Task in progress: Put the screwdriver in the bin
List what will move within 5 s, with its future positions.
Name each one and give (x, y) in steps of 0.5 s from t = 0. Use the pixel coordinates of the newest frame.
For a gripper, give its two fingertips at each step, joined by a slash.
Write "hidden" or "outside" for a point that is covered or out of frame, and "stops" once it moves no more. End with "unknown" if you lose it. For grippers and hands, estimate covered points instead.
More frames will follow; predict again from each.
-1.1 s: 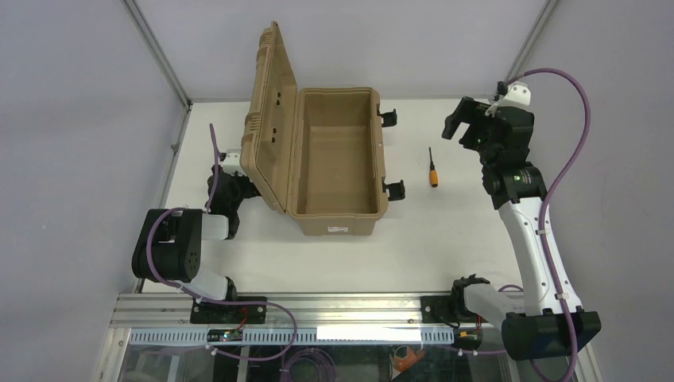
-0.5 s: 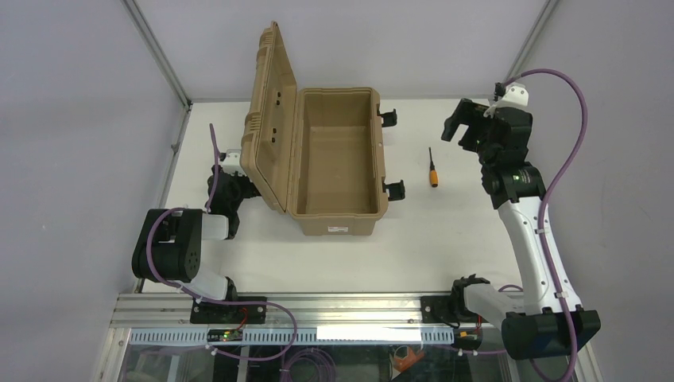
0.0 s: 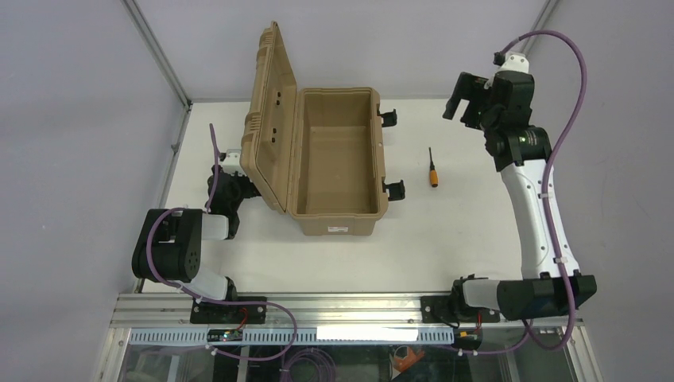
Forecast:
orange-handled screwdriver: (433, 169) (433, 169) (433, 169) (433, 169) (433, 169) (433, 169) (433, 168) (437, 152) (435, 122) (409, 100) (381, 108)
right gripper: (445, 118)/(467, 126) (434, 127)/(460, 134) (423, 145)/(453, 151) (421, 162)/(448, 167) (422, 172)/(445, 175) (425, 175)/(442, 177) (430, 173)/(438, 174) (434, 157)/(442, 158) (430, 129)/(439, 131) (403, 110)/(413, 112) (376, 118)/(386, 119)

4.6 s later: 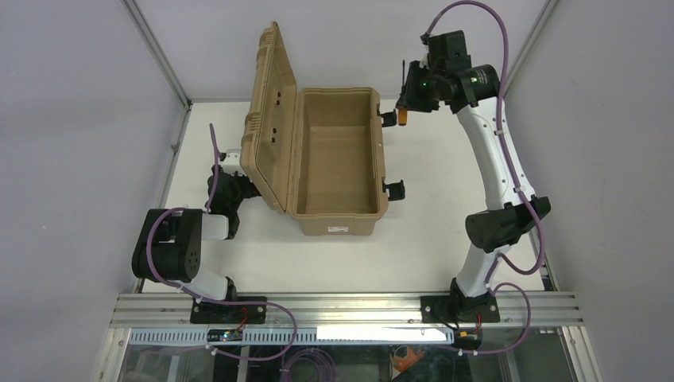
orange-handled screwdriver: (402, 96) (376, 111) (354, 126) (349, 144) (345, 161) stops
right gripper: (397, 107)/(408, 109) (371, 120)/(382, 121) (349, 134)/(359, 135) (344, 149)/(354, 150) (339, 164)/(349, 165) (336, 168)/(350, 169) (331, 166)/(353, 167) (326, 155)/(354, 158) (327, 131)/(355, 134) (342, 106)/(368, 109) (397, 103)/(420, 108)

